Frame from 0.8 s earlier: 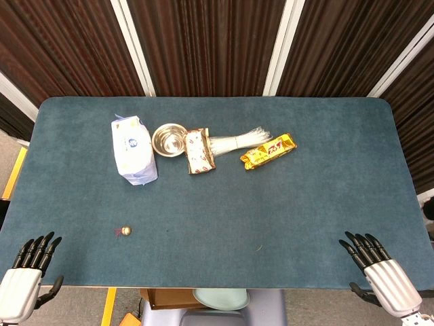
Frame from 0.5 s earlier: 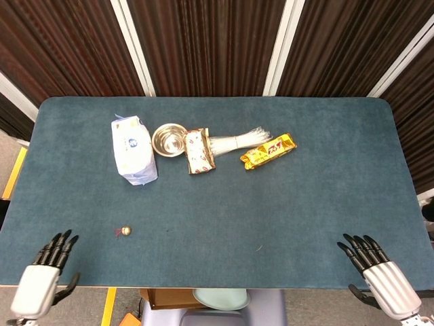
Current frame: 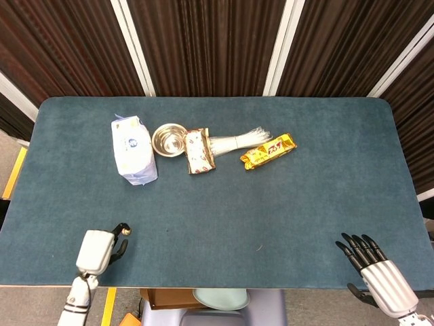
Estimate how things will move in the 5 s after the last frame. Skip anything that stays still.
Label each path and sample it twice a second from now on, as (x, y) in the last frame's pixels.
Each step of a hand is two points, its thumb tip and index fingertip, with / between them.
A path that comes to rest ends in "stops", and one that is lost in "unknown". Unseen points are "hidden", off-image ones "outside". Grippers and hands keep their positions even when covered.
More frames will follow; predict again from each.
left robot hand: (126, 240)/(128, 226) (130, 231)/(133, 223) (126, 231)/(128, 226) (125, 231)/(125, 226) (124, 230)/(124, 226) (124, 230)/(123, 227) (123, 229)/(122, 226) (121, 226)/(120, 222) (122, 225)/(122, 221) (122, 226)/(122, 223) (124, 229)/(126, 219)

